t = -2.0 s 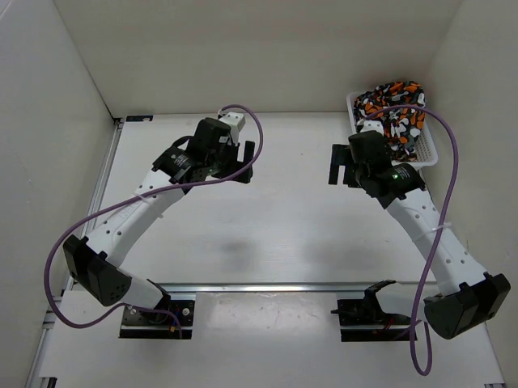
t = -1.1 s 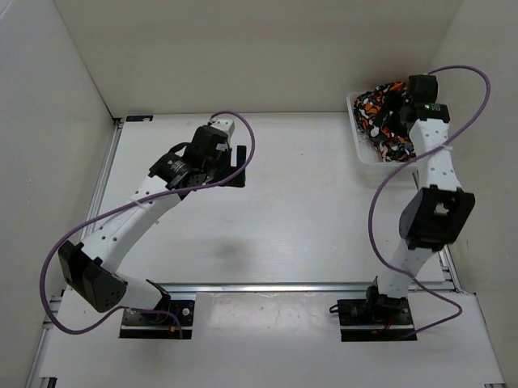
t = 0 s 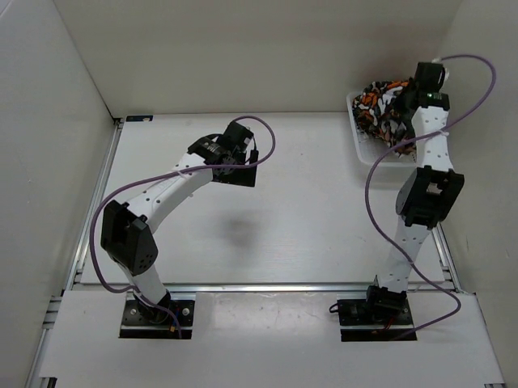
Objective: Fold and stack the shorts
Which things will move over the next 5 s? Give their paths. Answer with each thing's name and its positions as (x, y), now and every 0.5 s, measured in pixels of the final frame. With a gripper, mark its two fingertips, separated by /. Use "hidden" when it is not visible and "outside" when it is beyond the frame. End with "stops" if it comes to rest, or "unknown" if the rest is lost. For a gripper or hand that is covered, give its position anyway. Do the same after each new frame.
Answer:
orange camouflage shorts: (387, 115) (335, 109) (264, 195) (261, 198) (262, 192) (264, 182) (267, 184) (267, 183) (263, 163) (255, 114) (264, 167)
robot's left gripper: (222, 180)/(248, 184) (170, 169)/(197, 158) (154, 175)/(179, 160) (221, 208)/(246, 202) (233, 194)/(233, 194) (196, 205)/(221, 197) (210, 214)/(233, 207) (220, 225)/(236, 219) (227, 194)/(227, 194) (172, 109)/(172, 109) (180, 223)/(195, 214)
robot's right gripper: (396, 108)/(396, 108) (341, 46)/(341, 46) (293, 173)/(306, 172) (296, 213)/(320, 215) (286, 212)/(286, 212) (285, 192)/(308, 192) (300, 210)/(324, 214) (298, 222)/(317, 225) (298, 191)/(298, 191) (345, 99)/(345, 99) (349, 218)/(367, 223)

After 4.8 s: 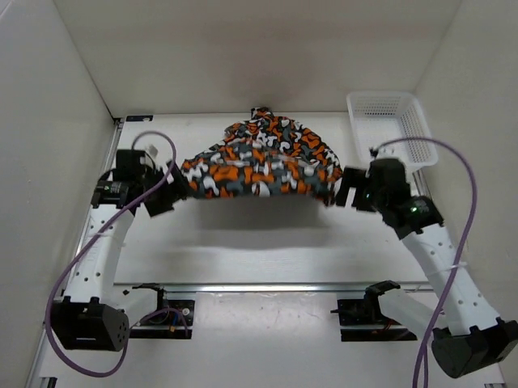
orange camouflage shorts: (264, 160) (265, 176) (265, 179) (268, 167) (268, 153) (263, 169) (260, 180) (260, 179) (261, 177) (262, 176) (263, 159)
robot's left gripper: (174, 206)/(196, 193) (186, 214)/(188, 213) (188, 247)/(207, 231) (200, 226)/(200, 226) (184, 172)/(184, 172) (178, 221)/(178, 221) (162, 227)/(180, 210) (172, 243)/(187, 226) (183, 227)/(183, 227) (184, 222)/(184, 222) (182, 213)/(182, 213)
robot's right gripper: (338, 194)/(367, 198) (334, 214)/(339, 217) (317, 221)/(332, 238) (325, 216)/(325, 216) (332, 172)/(352, 180) (327, 227)/(343, 242) (313, 227)/(324, 244) (312, 227)/(312, 227) (318, 225)/(318, 225) (315, 224)/(329, 241) (318, 207)/(318, 207)

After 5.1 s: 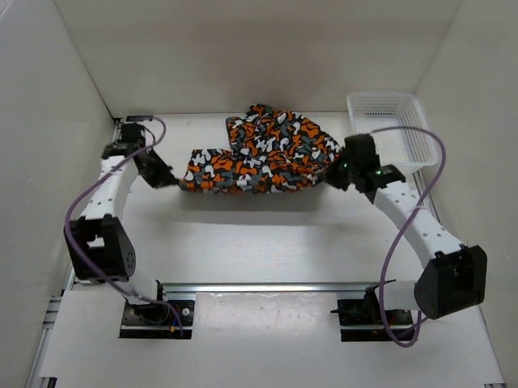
orange camouflage shorts: (264, 154) (258, 135) (228, 183) (232, 204) (241, 203) (245, 198) (251, 211) (255, 222) (256, 225) (257, 226) (258, 221)
robot's left gripper: (176, 182)/(176, 182) (119, 87)/(119, 87) (66, 110)/(66, 110) (133, 76)/(133, 76) (172, 112)/(172, 112) (178, 125)/(178, 125) (194, 198)/(194, 198) (192, 251)/(199, 247) (194, 229)/(201, 225) (187, 233)/(193, 230) (195, 230)/(198, 227)
robot's right gripper: (321, 176)/(321, 176) (358, 109)/(358, 109) (402, 135)/(402, 135) (353, 140)/(353, 140) (307, 145)/(307, 145) (315, 145)/(315, 145) (335, 181)/(335, 181) (340, 219)/(342, 220) (337, 196)/(350, 199) (318, 208)/(341, 212) (325, 209)/(326, 209)

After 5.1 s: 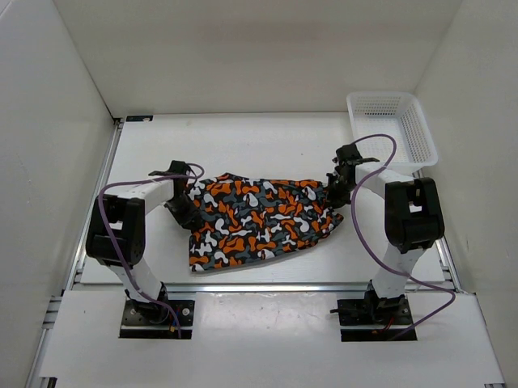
orange camouflage shorts: (258, 221) (270, 208) (251, 210) (243, 215) (241, 214) (241, 214) (242, 211) (239, 209) (235, 209) stops
robot's left gripper: (195, 229)/(199, 227) (207, 220)/(210, 218) (207, 219)/(210, 217) (206, 218)/(209, 217) (191, 197)/(196, 194) (191, 220)/(194, 219) (196, 218)/(197, 218) (197, 217)/(198, 217) (198, 217)/(198, 216) (190, 206)/(196, 202) (208, 186)/(208, 186)
robot's right gripper: (325, 209)/(325, 209) (332, 181)/(333, 181) (271, 176)/(272, 175) (228, 197)/(236, 196) (225, 184)/(247, 181) (218, 220)/(241, 213) (229, 228)/(236, 226) (228, 212)/(229, 212) (205, 215)/(213, 213) (210, 209)/(234, 198) (257, 210)/(258, 209)

